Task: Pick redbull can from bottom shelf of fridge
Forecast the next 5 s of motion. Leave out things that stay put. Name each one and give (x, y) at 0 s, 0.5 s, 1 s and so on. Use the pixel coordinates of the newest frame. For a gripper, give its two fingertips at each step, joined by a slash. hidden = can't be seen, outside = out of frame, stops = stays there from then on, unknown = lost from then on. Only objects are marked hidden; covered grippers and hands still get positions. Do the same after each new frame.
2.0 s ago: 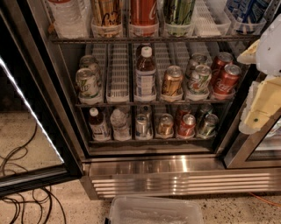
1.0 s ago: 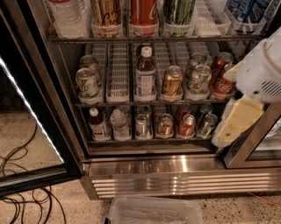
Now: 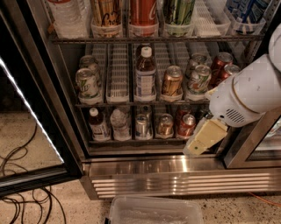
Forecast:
robot gripper: (187, 154)/(205, 95) (167, 162)/(191, 110) (144, 177)/(175, 132) (129, 182)/(167, 144) (129, 177)/(169, 140) (117, 179)/(161, 150) (107, 186)/(153, 164) (107, 183)/(155, 167) (108, 178)/(157, 165) (109, 172)/(158, 162) (107, 169)/(155, 160)

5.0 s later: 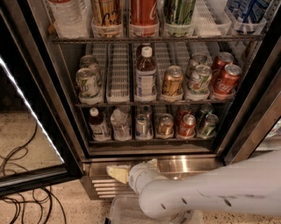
robot gripper: (107, 169)/(155, 160) (101, 169)/(147, 163) (101, 164)/(146, 162) (105, 159)/(150, 158) (108, 154)/(153, 157) (113, 148)/(158, 153) (115, 143)/(162, 148) (114, 142)/(158, 147) (118, 141)/(154, 146) (124, 140)/(147, 141) (125, 138)/(148, 139)

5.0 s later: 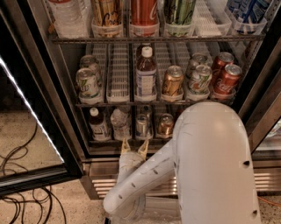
robot gripper: (125, 138)/(148, 139) (125, 133)/(147, 134) (127, 129)/(148, 130) (127, 129)/(148, 130) (128, 129)/(149, 130) (128, 129)/(149, 130) (129, 129)/(149, 130) (132, 120)/(153, 122) (135, 112)/(156, 114) (136, 111)/(155, 112) (136, 111)/(154, 112)

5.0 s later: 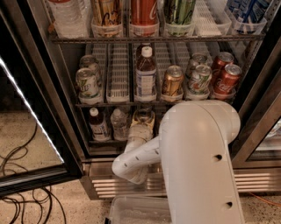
Red Bull can: (143, 123) (143, 124) (144, 124) (144, 124) (146, 123) (151, 125) (158, 129) (162, 132) (159, 133) (158, 135) (155, 142)
Red Bull can: (146, 113) (146, 114) (146, 115) (146, 115) (146, 116) hidden (144, 126) stops
robot gripper: (136, 111)/(154, 112) (136, 113)/(153, 115) (136, 114)/(153, 115) (137, 114)/(155, 115) (138, 113)/(157, 114) (144, 114)/(163, 116) (153, 117)/(171, 117) (157, 119)/(175, 120) (154, 119)/(173, 121) (152, 122)/(171, 124) (148, 129)/(169, 131)

